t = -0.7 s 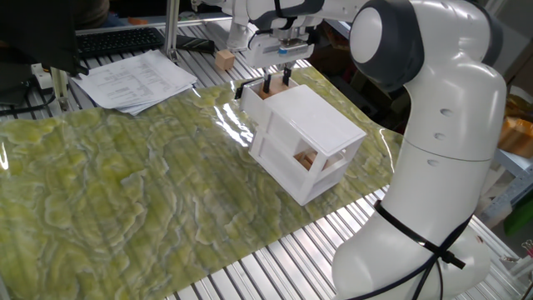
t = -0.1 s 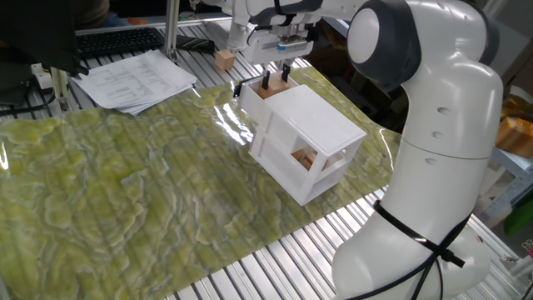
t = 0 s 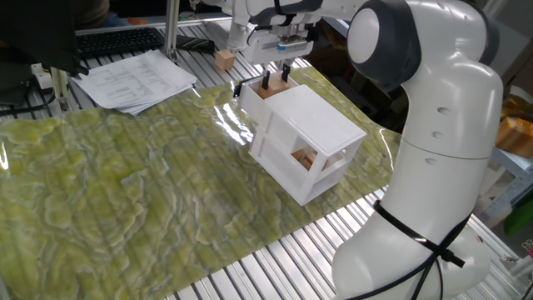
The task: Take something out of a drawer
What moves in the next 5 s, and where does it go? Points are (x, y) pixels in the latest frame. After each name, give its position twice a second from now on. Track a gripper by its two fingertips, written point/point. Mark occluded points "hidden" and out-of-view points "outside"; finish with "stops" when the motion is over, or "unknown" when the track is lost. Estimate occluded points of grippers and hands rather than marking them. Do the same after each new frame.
wooden cube: (273, 88) (273, 83) (272, 77) (271, 74) (268, 74) (264, 78) (260, 83) (259, 85) (258, 85) (255, 87) (245, 94)
gripper: (282, 84)/(267, 88) (282, 80)/(267, 83) (283, 73)/(267, 76) (281, 67)/(264, 70) (280, 68)/(262, 70) (274, 73)/(255, 74) (271, 76)/(252, 78) (270, 79)/(250, 80) (270, 78)/(251, 80) (268, 79)/(250, 82) (260, 85)/(241, 87)

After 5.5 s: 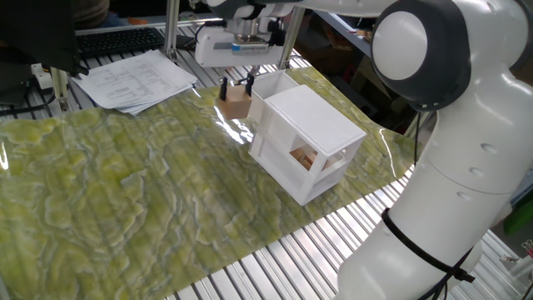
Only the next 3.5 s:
wooden cube: (235, 103) (227, 111) (220, 121) (216, 127) (214, 133) (213, 138) (211, 143) (211, 145)
gripper: (246, 97)/(226, 99) (237, 107)/(217, 109) (229, 118)/(209, 120) (226, 124)/(207, 126) (224, 128)/(205, 131) (222, 134)/(203, 137) (221, 138)/(202, 141) (220, 142)/(201, 144)

